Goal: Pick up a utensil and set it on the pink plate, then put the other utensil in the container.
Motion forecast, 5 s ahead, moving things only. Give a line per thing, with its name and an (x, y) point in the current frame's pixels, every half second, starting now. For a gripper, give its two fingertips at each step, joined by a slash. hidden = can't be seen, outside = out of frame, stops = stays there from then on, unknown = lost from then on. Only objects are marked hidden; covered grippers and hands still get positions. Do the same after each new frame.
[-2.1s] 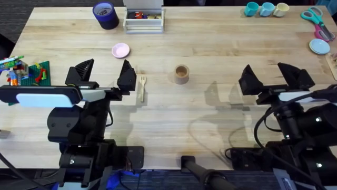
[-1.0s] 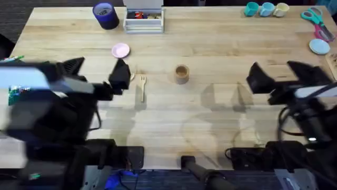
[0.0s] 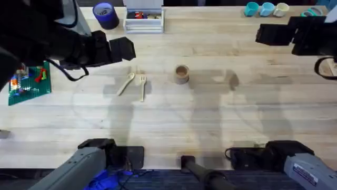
robot's left gripper: (99, 63)/(127, 57) (106, 69)/(132, 62) (120, 70)/(146, 67) (123, 76)/(149, 73) (130, 82)/(154, 80) (132, 87)/(155, 85) (132, 90)/(154, 88) (132, 88)/(155, 86) (132, 88)/(154, 87) (138, 87)/(149, 86) (142, 87)/(146, 86)
robot's right gripper: (261, 32)/(293, 33) (261, 32)/(293, 33) (261, 32)/(293, 33) (256, 35)/(287, 36) (256, 35)/(287, 36) (256, 35)/(287, 36) (242, 40)/(268, 39) (236, 51)/(259, 49) stops

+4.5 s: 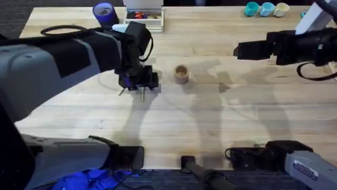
wooden fork: (143, 88) (144, 88) (144, 88) (144, 83) (139, 71) (119, 58) (112, 46) (113, 40) (115, 40) (120, 47) (120, 48)
robot's left gripper: (138, 87)/(149, 86) (142, 87)/(146, 86) (144, 86)/(144, 86) (144, 86)/(144, 86) (142, 67)/(142, 67) (119, 56)/(119, 56) (108, 41)/(108, 41) (112, 35)/(112, 35) (116, 38)/(116, 38) (121, 47)/(121, 47) (120, 47)/(122, 47)

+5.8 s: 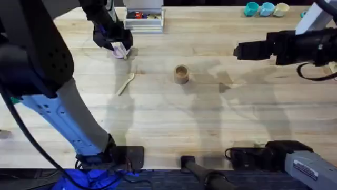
robot's left gripper: (115, 48)/(126, 47) (106, 42)/(127, 40) (106, 49)/(129, 47) (94, 35)/(120, 33) (92, 46)/(120, 50) (101, 61)/(126, 69) (112, 73)/(133, 82) (115, 74)/(134, 83) (117, 77)/(135, 86) (118, 77)/(132, 84) (123, 79)/(129, 82)
robot's right gripper: (236, 51)/(259, 49) (236, 51)/(259, 49) (236, 51)/(259, 49) (233, 53)/(255, 47) (218, 63)/(231, 49) (215, 69)/(224, 53) stops

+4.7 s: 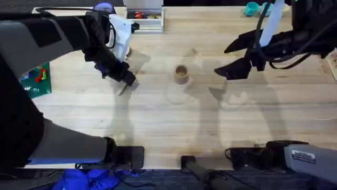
wooden spoon: (126, 84) (126, 83) (126, 83) (124, 81) (127, 69) (137, 55) (144, 48) (150, 41) (153, 41) (160, 45) (169, 47)
robot's left gripper: (122, 78)/(129, 82) (123, 79)/(129, 82) (127, 80)/(129, 81) (128, 80)/(128, 80) (128, 66)/(128, 66) (145, 45)/(145, 45) (146, 40)/(146, 40) (150, 39)/(150, 39) (152, 41)/(152, 41) (158, 42)/(158, 42) (171, 49)/(171, 49)

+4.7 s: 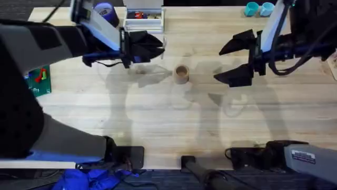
wooden spoon: (163, 47) (173, 47) (183, 47) (185, 51) (186, 56) (186, 61) (186, 63) stops
robot's left gripper: (163, 46)/(163, 46) (174, 49)/(174, 49) (181, 44)/(181, 44) (188, 47)/(188, 47) (187, 56)/(187, 56) (187, 59)/(187, 59) (186, 61)/(186, 61) (185, 62)/(185, 62) (184, 63)/(184, 63) stops

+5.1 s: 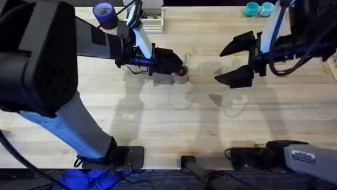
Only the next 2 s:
robot's left gripper: (183, 64)/(183, 65) (183, 56)/(184, 73) (179, 51)/(181, 67) (168, 31)/(177, 44) (136, 29)/(157, 35)
robot's right gripper: (215, 76)/(220, 55) (215, 76)/(220, 55) (215, 76)/(220, 55) (216, 76)/(221, 56) (221, 70)/(235, 56)

